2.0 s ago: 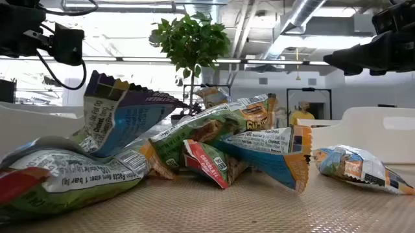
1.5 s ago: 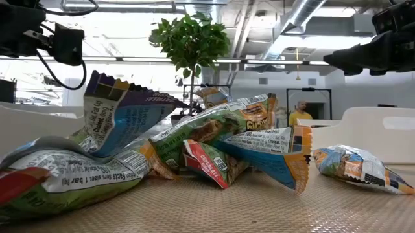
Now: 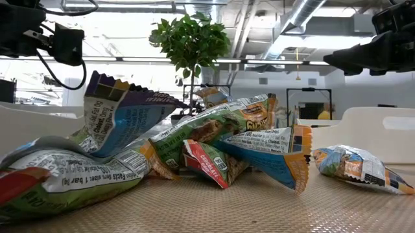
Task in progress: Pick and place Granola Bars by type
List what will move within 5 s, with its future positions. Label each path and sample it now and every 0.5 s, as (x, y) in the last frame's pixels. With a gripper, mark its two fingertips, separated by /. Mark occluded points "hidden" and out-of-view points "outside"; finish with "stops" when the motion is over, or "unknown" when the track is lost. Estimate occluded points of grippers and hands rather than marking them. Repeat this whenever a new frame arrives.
robot's left gripper: (83, 34)/(46, 17) (114, 64)/(97, 55) (189, 86)/(179, 94) (208, 132)/(201, 148) (203, 147)/(199, 160) (202, 155)/(201, 159) (225, 121)/(226, 123) (181, 85)/(182, 87) (134, 103)/(135, 105) (137, 127)/(137, 129) (143, 122)/(145, 127)

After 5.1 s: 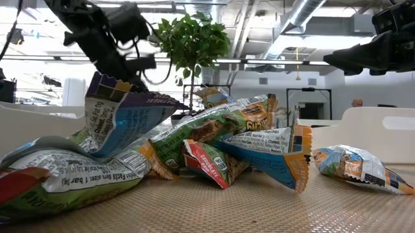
blue and orange granola bar: hidden hidden hidden hidden hidden hidden (112, 111) (60, 74) (14, 73) hidden hidden
robot's left gripper: (150, 113)/(153, 117) (168, 64)/(164, 56) (158, 89)/(156, 78) (129, 135)/(130, 135) (123, 160)/(122, 164) (126, 161)/(125, 163) (156, 107)/(156, 107) (79, 79)/(79, 78) outside outside (15, 94)/(13, 84)

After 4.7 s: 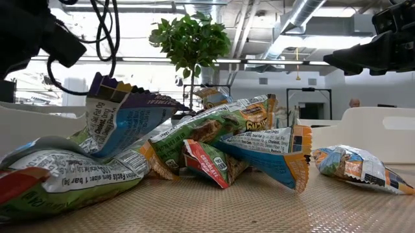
purple and silver granola bar: hidden hidden hidden hidden hidden hidden hidden (158, 74) (134, 71) hidden hidden
robot's left gripper: outside (72, 76)/(71, 55) (160, 77)/(161, 65) (169, 133)/(175, 133) (157, 147)/(164, 147) (158, 162)/(166, 164) (169, 157)/(172, 158) (170, 82)/(172, 82) (142, 76)/(143, 78) (152, 112)/(152, 114) (159, 121)/(158, 125)

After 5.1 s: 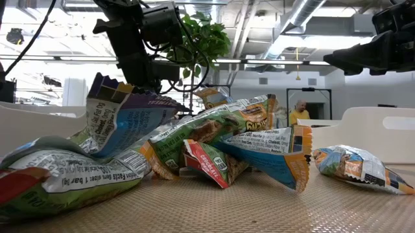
purple and blue oatmeal raisin bar: (124, 114) (124, 114) (124, 114) (124, 114) (124, 114) (124, 114) (101, 108) (97, 104) (137, 81) (177, 58) (158, 87)
robot's left gripper: (159, 120)/(158, 126) (163, 112)/(163, 121) (173, 88)/(172, 86) (126, 99)/(96, 88) (114, 107)/(54, 110) (117, 142)/(49, 157) (116, 156)/(59, 172) (94, 152)/(86, 153) (158, 86)/(156, 86) (183, 63)/(184, 64) (167, 88)/(167, 89)

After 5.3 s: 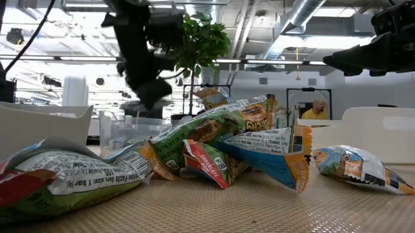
purple and blue oatmeal raisin bar: (147, 105) (144, 125) (137, 134) stops
robot's left gripper: (150, 109)/(151, 110) (152, 130)/(155, 132) (158, 121)/(165, 125) (161, 109)/(167, 112) (167, 104)/(172, 106) (152, 85)/(142, 79) (175, 91)/(156, 91) (182, 101)/(167, 103) (180, 102)/(166, 104) (186, 103)/(171, 105) (193, 110)/(169, 121)

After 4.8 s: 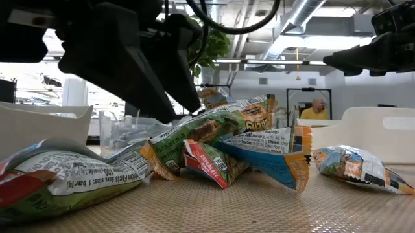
green and orange granola bar: (207, 131) (207, 131) (210, 131) (212, 131) (149, 112) (86, 93) (23, 74) hidden hidden hidden hidden
blue and orange granola bar: (266, 153) (266, 153) (266, 153) (266, 153) (265, 152) (265, 151) (265, 150) (265, 150) (265, 150) (265, 150) (263, 144)
robot's left gripper: (196, 109)/(172, 119) (201, 111)/(193, 112) (218, 126)/(214, 127) (214, 136)/(212, 138) (193, 110)/(192, 110) (77, 82)/(77, 81) (1, 77)/(1, 77) outside (22, 84)/(14, 75) (169, 59)/(159, 48) (217, 97)/(207, 102)

